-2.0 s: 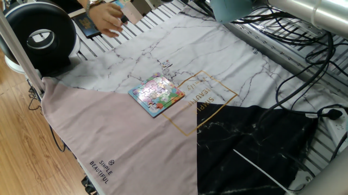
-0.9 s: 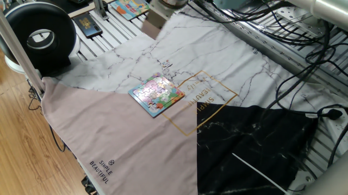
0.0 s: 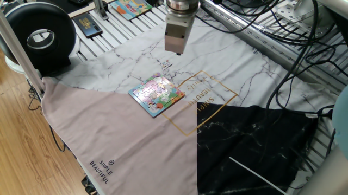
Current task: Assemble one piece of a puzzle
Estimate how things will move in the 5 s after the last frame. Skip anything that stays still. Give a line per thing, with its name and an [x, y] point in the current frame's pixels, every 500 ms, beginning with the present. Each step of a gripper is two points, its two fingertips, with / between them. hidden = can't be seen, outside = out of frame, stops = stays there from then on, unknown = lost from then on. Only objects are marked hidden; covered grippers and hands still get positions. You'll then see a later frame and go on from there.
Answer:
gripper: [181, 51]/[182, 49] [188, 54]/[189, 53] [194, 56]/[194, 54] [188, 48]/[188, 47] [169, 37]/[170, 36] [173, 36]/[174, 35] [174, 38]/[174, 37] [169, 41]/[169, 40] [164, 44]/[165, 43] [164, 46]/[166, 43] [166, 49]/[169, 46]

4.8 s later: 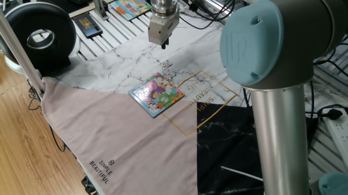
gripper: [165, 47]/[168, 44] [169, 51]/[171, 48] [169, 49]/[170, 47] [172, 45]/[172, 43] [169, 47]/[167, 43] [165, 50]/[161, 43] [163, 52]/[161, 48] [166, 58]/[161, 51] [167, 60]/[162, 54] [167, 61]/[162, 54] [168, 62]/[163, 56]

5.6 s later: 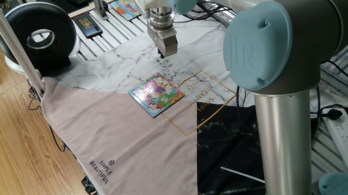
gripper: [161, 54]/[159, 50] [161, 46]/[158, 42] [164, 49]/[161, 45] [164, 52]/[161, 48] [163, 53]/[160, 49] [163, 57]/[161, 53] [167, 59]/[165, 56] [168, 60]/[166, 57] [168, 58]/[165, 55] [166, 56]/[163, 53] [166, 56]/[163, 52]

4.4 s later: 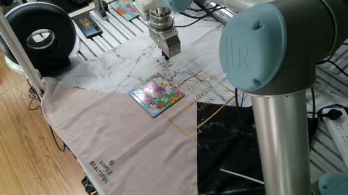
gripper: [167, 57]/[164, 54] [166, 56]/[163, 52] [166, 56]/[163, 53] [168, 56]/[165, 53] [170, 55]/[168, 52] [171, 57]/[169, 53] [171, 61]/[166, 55] [171, 62]/[165, 55] [172, 62]/[165, 55] [169, 61]/[165, 58] [170, 64]/[165, 59]

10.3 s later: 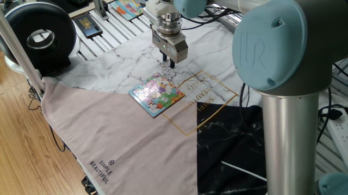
small jigsaw puzzle piece: [167, 64] [167, 64] [166, 64] [167, 64] [167, 63] [168, 60] [169, 58] [167, 62] [166, 65] [163, 69] [161, 72]
gripper: [171, 65]/[165, 59] [169, 63]/[166, 60] [169, 63]/[166, 60] [168, 62]/[167, 61] [169, 61]/[168, 60] [171, 58]/[170, 57] [172, 56]/[171, 55] [171, 58]/[170, 57] [169, 63]/[169, 61] [166, 68]/[166, 67] [163, 73]/[164, 72]

